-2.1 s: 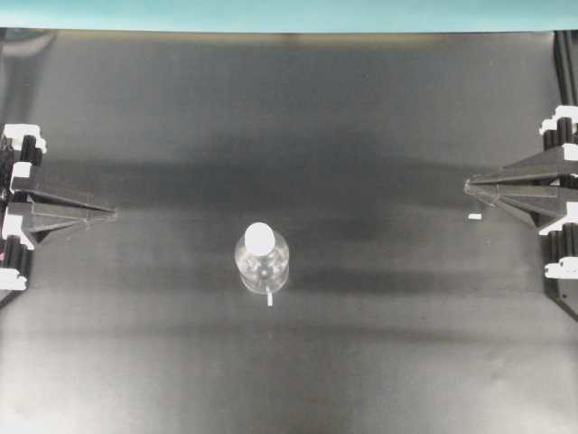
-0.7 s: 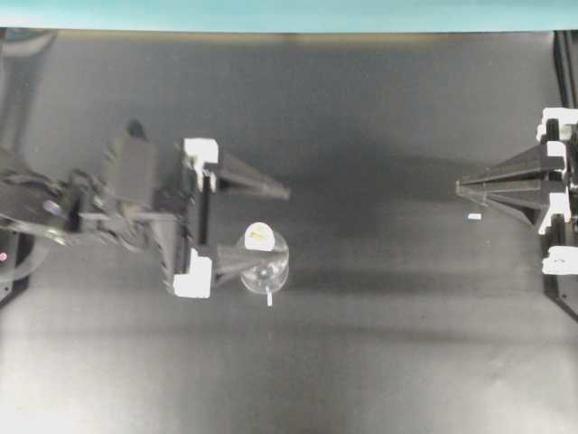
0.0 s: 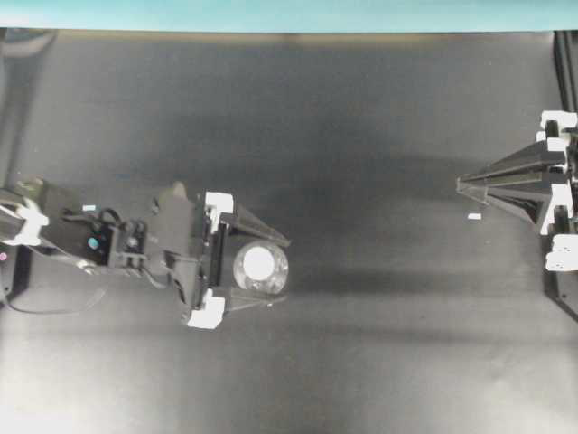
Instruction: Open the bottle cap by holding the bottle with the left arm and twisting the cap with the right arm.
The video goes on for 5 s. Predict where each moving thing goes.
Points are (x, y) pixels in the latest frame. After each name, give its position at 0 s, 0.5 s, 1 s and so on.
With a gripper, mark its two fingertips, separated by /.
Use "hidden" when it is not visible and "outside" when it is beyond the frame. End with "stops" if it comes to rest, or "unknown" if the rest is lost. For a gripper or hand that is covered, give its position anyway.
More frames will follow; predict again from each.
robot's left gripper: (298, 229)/(292, 294) (296, 237)/(292, 296) (300, 249)/(296, 298) (298, 254)/(293, 302) (298, 254)/(294, 301) (299, 254)/(295, 302) stops
robot's right gripper: (468, 189)/(468, 182) (468, 188)/(467, 181) (456, 202)/(457, 195) (363, 254)/(380, 193) (252, 251)/(287, 193) (231, 253)/(282, 212) (250, 262)/(295, 225) (256, 256)/(282, 233) (264, 268)/(278, 236) (287, 273)/(278, 239) (291, 275)/(271, 245)

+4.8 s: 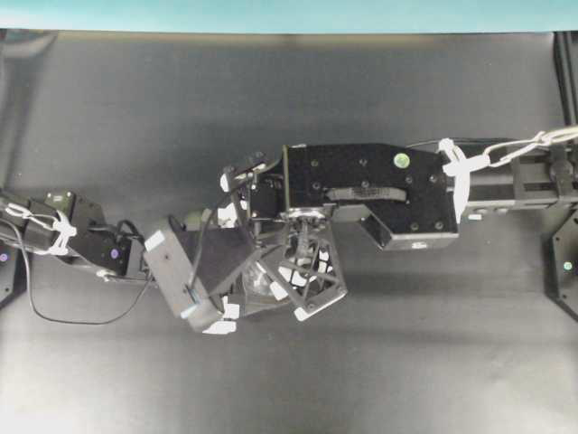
robot's right gripper: (290, 276)/(272, 245) (288, 275)/(270, 244) (288, 310)/(253, 248) (265, 268)/(267, 191) (249, 221)/(311, 185) (256, 278)/(308, 241) (250, 276)/(299, 242) (251, 271)/(298, 237) (256, 267)/(296, 236) (264, 265)/(286, 238) (285, 273)/(285, 238)

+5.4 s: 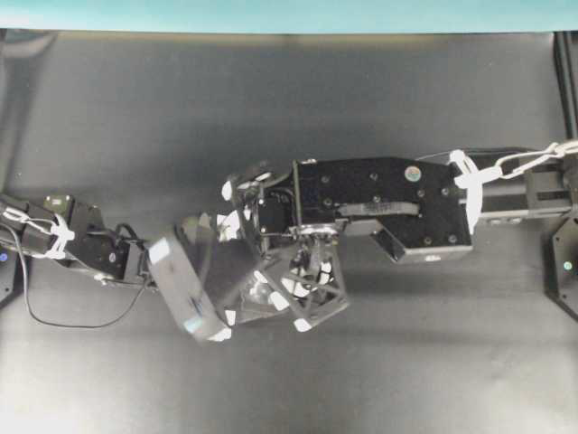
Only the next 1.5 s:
robot's right gripper: (283, 286)/(265, 254) (302, 278)/(280, 249) (310, 288)/(280, 240) (296, 274)/(267, 206)

